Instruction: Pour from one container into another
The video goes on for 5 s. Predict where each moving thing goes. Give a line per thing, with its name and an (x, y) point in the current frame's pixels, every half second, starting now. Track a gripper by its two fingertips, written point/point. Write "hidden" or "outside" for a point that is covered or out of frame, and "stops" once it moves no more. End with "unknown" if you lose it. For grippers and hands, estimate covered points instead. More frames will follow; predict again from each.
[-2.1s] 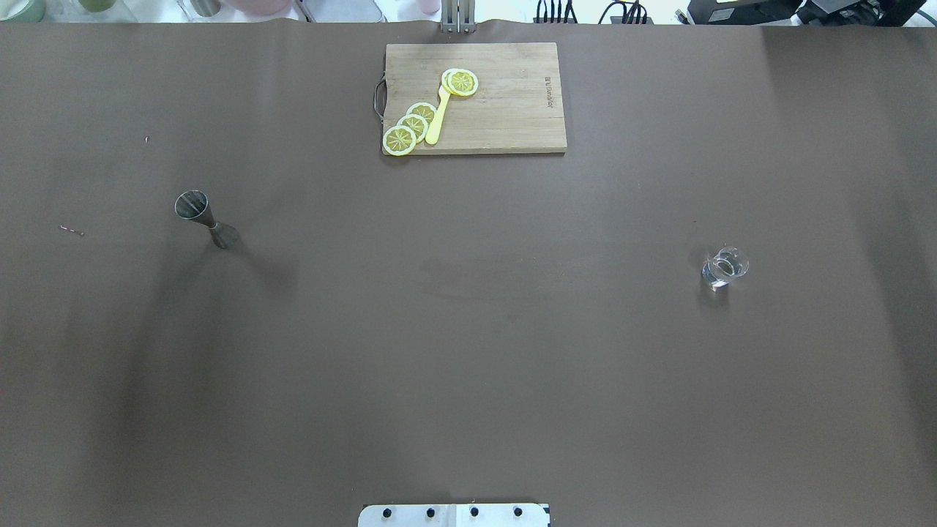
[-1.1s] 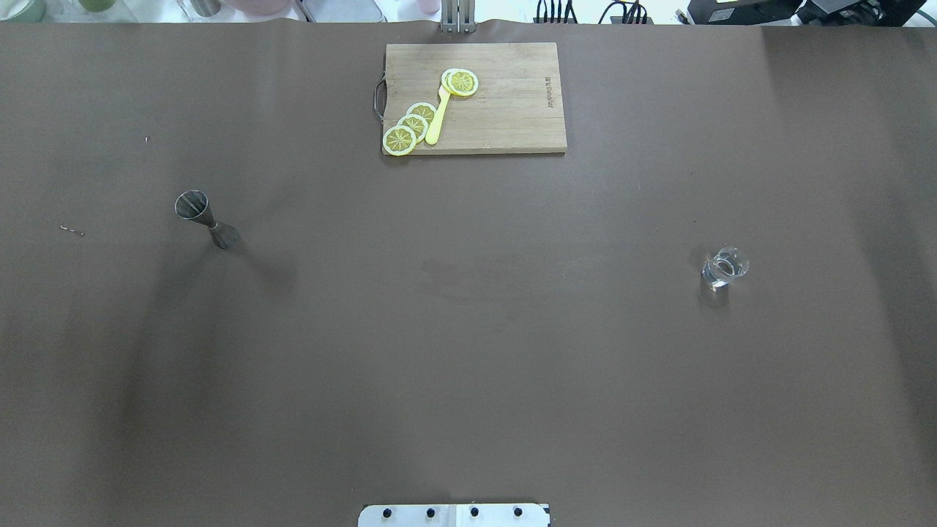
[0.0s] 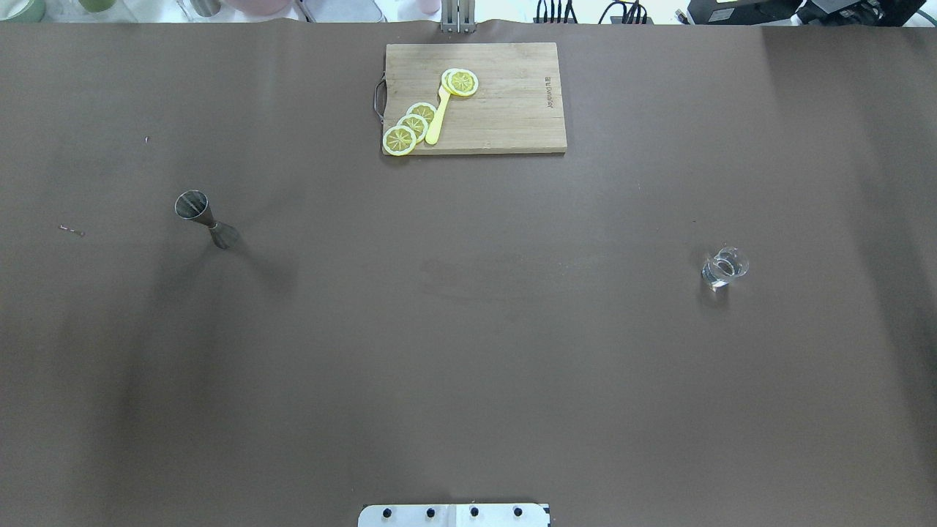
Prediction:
robot's left gripper: outside outside outside outside outside outside outside (52, 255)/(117, 218) (171, 292)/(231, 258) (170, 283)/(229, 254) (185, 281)/(242, 260)
robot's right gripper: outside outside (908, 237)/outside (866, 223)/(897, 197) (834, 212)/(865, 181) (824, 223)/(849, 181) (810, 271)/(823, 222) (798, 300)/(804, 248) (786, 301)/(794, 252) (762, 293)/(772, 247) (752, 287)/(765, 242)

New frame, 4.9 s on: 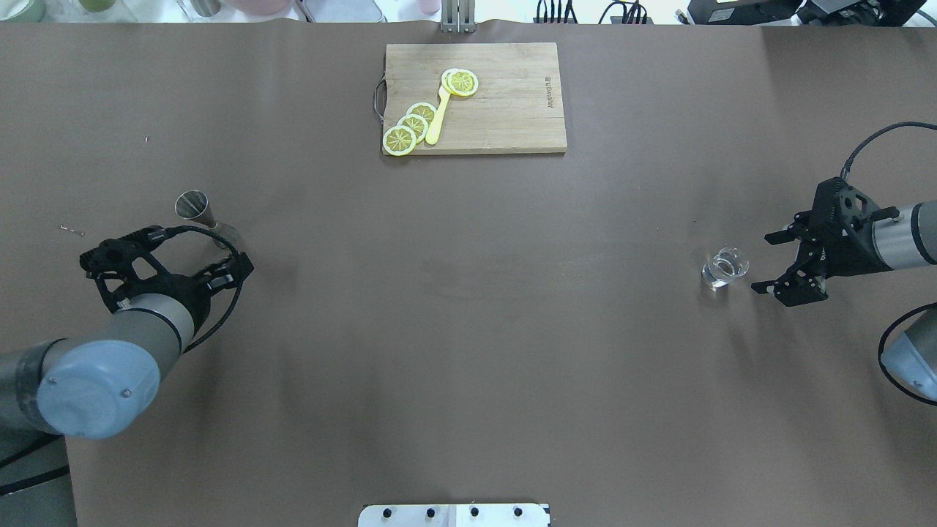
robot's left gripper: (180, 280)/(237, 257) (192, 277)/(249, 260) (183, 256)/(241, 240) (187, 243)/(246, 229) (183, 245)/(238, 229) (174, 246)/(229, 229) (170, 237)/(224, 220) (178, 230)/(232, 213) (181, 223)/(230, 207) (181, 217)/(230, 202) (190, 216)/(234, 203)
robot's right gripper: (754, 287)/(766, 242) (745, 290)/(758, 245) (732, 290)/(745, 245) (724, 289)/(737, 244) (728, 293)/(741, 246) (738, 297)/(750, 250) (741, 297)/(754, 251) (737, 292)/(752, 248) (728, 287)/(743, 243) (725, 286)/(740, 242) (720, 285)/(735, 242)

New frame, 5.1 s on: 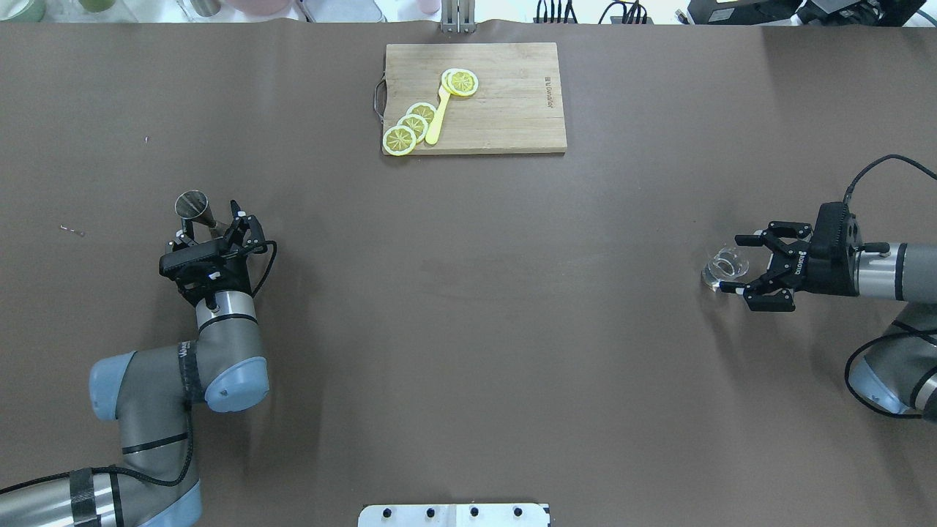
steel jigger: (206, 220) (206, 220) (207, 219) (208, 209) (223, 192) (265, 180) (307, 168) (362, 193) (397, 220) (430, 264) (430, 270)
robot's left gripper: (189, 216)/(234, 203) (191, 216)/(228, 205) (201, 211)/(219, 206) (205, 207)/(217, 204) (206, 175)/(219, 172) (238, 165)/(252, 163) (307, 164)/(320, 163) (365, 192)/(378, 194) (402, 221)/(415, 225) (434, 266)/(447, 271) (441, 276)/(453, 283)
robot's right gripper: (720, 284)/(734, 242) (715, 282)/(731, 239) (709, 287)/(725, 244) (708, 285)/(722, 248) (707, 283)/(719, 250) (707, 280)/(717, 253) (708, 281)/(718, 253) (708, 281)/(718, 254) (707, 279)/(716, 256) (707, 279)/(715, 257) (700, 274)/(709, 251)

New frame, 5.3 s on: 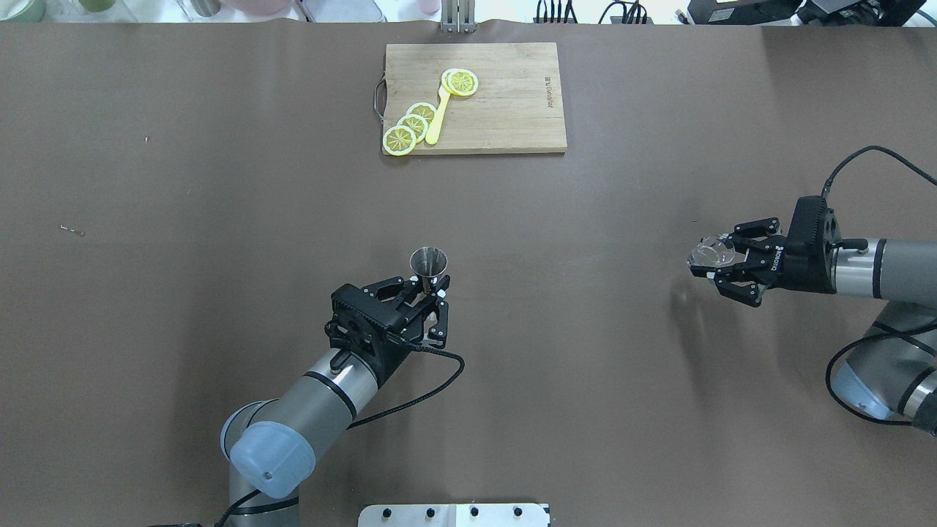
steel jigger: (430, 274) (437, 272) (452, 262) (470, 254) (488, 258) (489, 247) (490, 242) stops
small clear glass cup: (712, 256) (710, 248) (711, 244) (713, 245) (708, 240) (717, 233) (725, 204) (707, 196) (673, 193) (632, 194) (607, 198)
robot's left gripper: (438, 273)/(449, 279) (439, 269)/(451, 276) (459, 262)/(470, 271) (479, 251)/(489, 262) (499, 257)/(508, 269) (498, 246)/(507, 257) (497, 240)/(506, 252) stops
robot's right gripper: (692, 269)/(700, 245) (687, 262)/(695, 237) (691, 257)/(699, 233) (691, 260)/(699, 235) (686, 256)/(693, 231) (697, 250)/(702, 225) (705, 223)/(708, 196) (689, 217)/(693, 187) (654, 220)/(658, 188) (613, 216)/(617, 183) (585, 228)/(589, 193)

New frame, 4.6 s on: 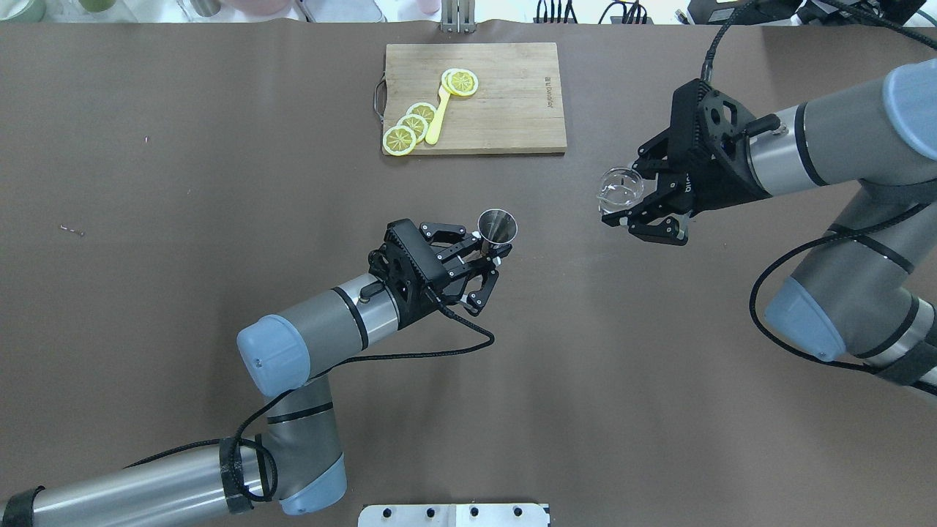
small clear glass cup: (621, 195) (603, 199) (584, 204) (567, 208) (556, 210) (545, 212) (535, 215) (534, 215) (535, 213) (537, 211) (541, 207)
robot's right gripper: (605, 220)/(609, 186) (578, 228)/(582, 193) (568, 234)/(570, 198) (561, 237)/(563, 201) (550, 239)/(552, 202) (540, 244)/(542, 208) (530, 244)/(532, 208) (530, 245)/(533, 209) (534, 243)/(537, 207) stops

